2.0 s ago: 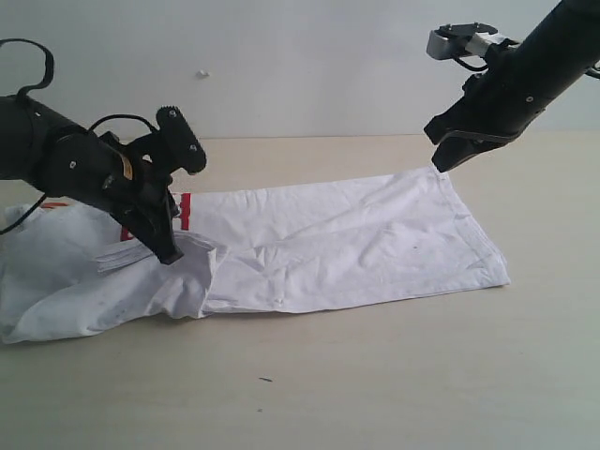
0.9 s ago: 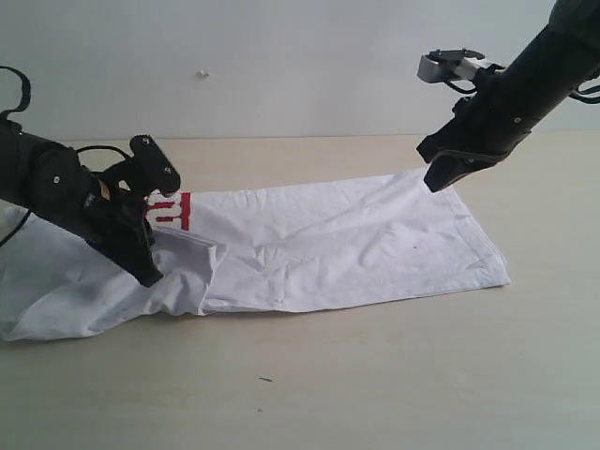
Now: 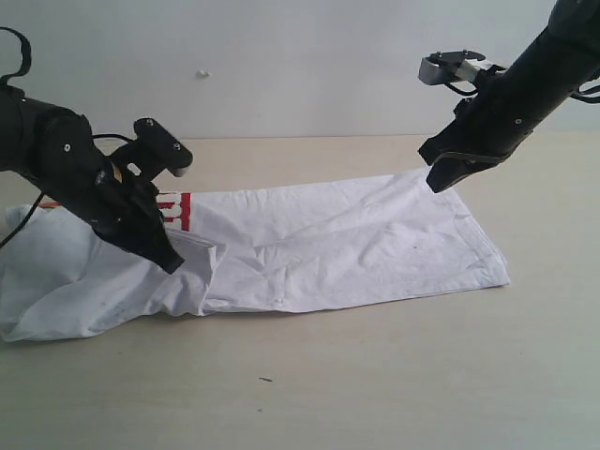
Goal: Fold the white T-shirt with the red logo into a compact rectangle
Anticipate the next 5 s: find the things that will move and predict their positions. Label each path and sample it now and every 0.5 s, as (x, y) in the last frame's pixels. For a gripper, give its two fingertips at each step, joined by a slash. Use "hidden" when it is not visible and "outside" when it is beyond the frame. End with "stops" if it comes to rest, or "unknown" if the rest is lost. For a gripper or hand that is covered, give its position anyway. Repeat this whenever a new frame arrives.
white T-shirt with red logo: (246, 253) (247, 251) (247, 251) (267, 261) (269, 262) (269, 262) (265, 258) stops
robot's left gripper: (160, 244)/(160, 244) (185, 239)/(185, 239) (176, 213)/(177, 214) (161, 258)/(161, 258) (171, 301)/(171, 301) (132, 306)/(132, 307) (184, 269)/(185, 270) (226, 278)/(226, 279) (158, 228)/(159, 229) (146, 272)/(160, 277) (109, 197)/(110, 197)
robot's right gripper: (431, 185)/(431, 185) (435, 224)/(435, 224) (468, 263)/(468, 263) (492, 300)/(492, 300) (483, 278)/(483, 278) (480, 276)/(480, 276) (475, 271)/(476, 271) (473, 270)/(473, 270) (472, 270)/(472, 270) (469, 270)/(470, 270) (448, 228)/(449, 228)

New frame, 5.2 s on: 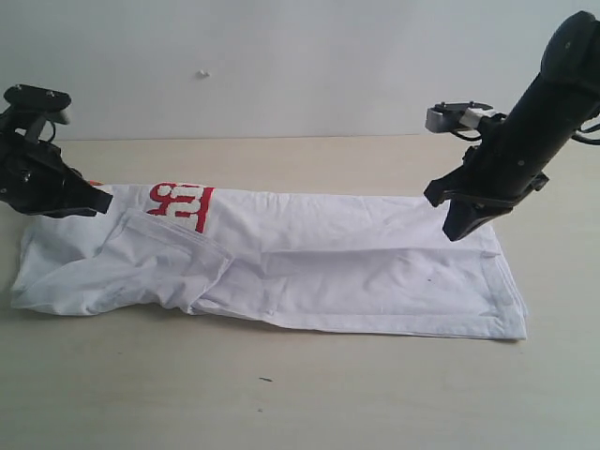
white T-shirt with red logo: (265, 258) (265, 258) (265, 258) (264, 287) stops
robot's left gripper: (100, 209)/(100, 209) (52, 222)/(53, 222) (68, 268)/(69, 268) (50, 326)/(51, 326) (53, 234)/(55, 234) (56, 256)/(63, 257) (44, 195)/(51, 195) (167, 243)/(173, 245) (187, 204)/(193, 206) (214, 249)/(219, 252) (28, 218)/(67, 213)
robot's right gripper: (447, 236)/(448, 235) (445, 249)/(446, 249) (452, 274)/(452, 273) (473, 283)/(473, 283) (438, 222)/(438, 222) (435, 211)/(435, 211) (434, 214)/(435, 214) (434, 213)/(434, 213) (432, 215)/(432, 215) (448, 261)/(448, 261) (442, 202)/(442, 202)

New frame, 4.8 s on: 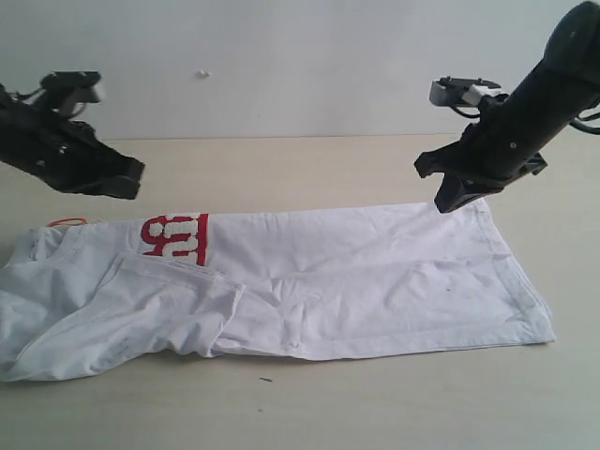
white T-shirt with red logo: (264, 287) (264, 287) (264, 287) (266, 288) (255, 279) (323, 275) (377, 275) (401, 279) stops
robot's left gripper: (137, 195)/(145, 197) outside/(35, 243) (25, 254)/(63, 243) (56, 266)/(59, 265) (46, 204)/(50, 203) (246, 123)/(250, 122) (456, 154)/(461, 153) (457, 206)/(515, 203) (443, 147)/(500, 156) (326, 169)/(328, 169) (231, 180)/(232, 181)
robot's right gripper: (439, 212)/(439, 212) (436, 194)/(436, 194) (431, 189)/(431, 189) (429, 189)/(429, 189) (417, 187)/(417, 187) (401, 144)/(401, 144) (468, 43)/(469, 43) (438, 25)/(438, 25) (461, 35)/(461, 35) (497, 121)/(515, 121) (484, 216)/(536, 221)

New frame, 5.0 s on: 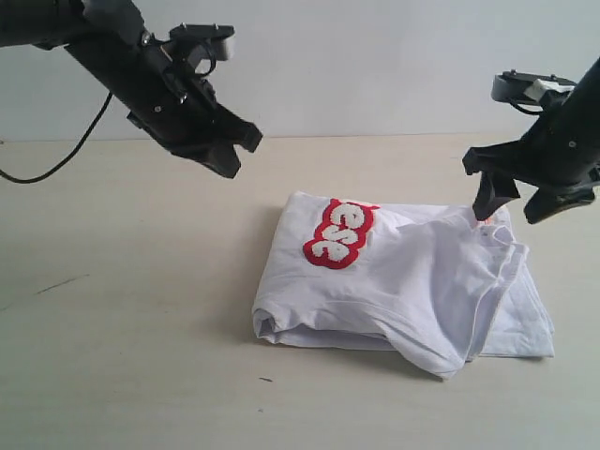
white T-shirt with red logo: (401, 280) (401, 280) (401, 280) (415, 279) stops
robot's left gripper: (235, 174)/(236, 174) (215, 192)/(216, 192) (217, 192)/(217, 192) (219, 186)/(220, 186) (236, 197)/(236, 197) (309, 296)/(309, 296) (285, 307)/(286, 308) (353, 315)/(354, 315) (356, 295)/(356, 296) (363, 286)/(364, 287) (351, 285)/(351, 285)
robot's right gripper: (477, 213)/(529, 218) (482, 241)/(529, 260) (470, 243)/(476, 246) (504, 209)/(510, 210) (510, 205)/(556, 215) (477, 249)/(477, 249) (496, 291)/(496, 291) (467, 206)/(467, 206) (437, 233)/(437, 233) (424, 289)/(424, 289) (432, 304)/(433, 304)

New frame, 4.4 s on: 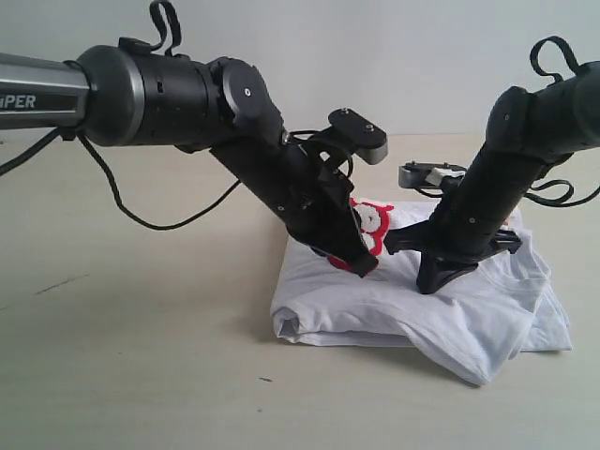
white T-shirt with red logo: (420, 279) (418, 278) (417, 278) (415, 277) (412, 277) (361, 289) (298, 296) (295, 300) (292, 303) stops
robot's left gripper: (365, 260)/(365, 261) (358, 325)/(358, 325) (336, 251)/(337, 252) (332, 244)/(332, 244) (328, 301)/(328, 301) (262, 301)/(263, 301) (201, 296)/(202, 296) (177, 296)/(178, 296) (163, 331)/(163, 331) (182, 358)/(182, 359) (177, 338)/(177, 338)
robot's right gripper: (423, 295)/(423, 295) (423, 260)/(424, 260) (438, 340)/(439, 340) (435, 229)/(435, 229) (439, 200)/(439, 200) (440, 206)/(440, 206) (441, 213)/(441, 213) (405, 247)/(405, 247) (399, 238)/(400, 238) (390, 225)/(390, 225) (390, 203)/(391, 203)

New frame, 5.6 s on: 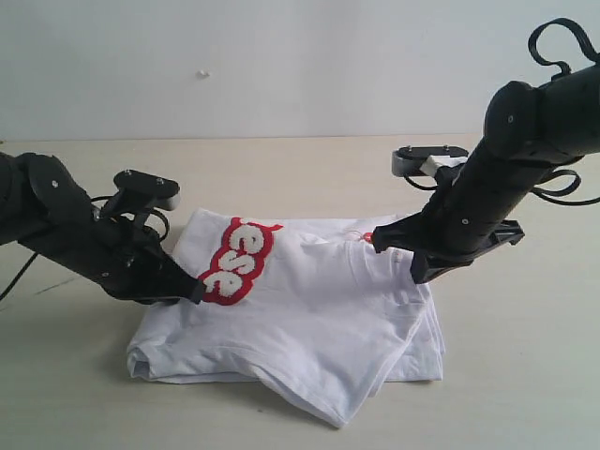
white T-shirt with red logo: (293, 306) (286, 290) (281, 287) (274, 289) stops
robot's left gripper: (181, 298)/(182, 299) (182, 292)/(182, 292) (155, 261)/(155, 261) (149, 207)/(149, 207) (137, 178)/(138, 178) (61, 70)/(62, 70) outside outside outside outside outside
robot's right gripper: (414, 278)/(414, 278) (397, 273)/(398, 273) (392, 269)/(393, 269) (385, 273)/(386, 273) (400, 156)/(400, 156) (470, 76)/(470, 76) outside outside outside outside outside

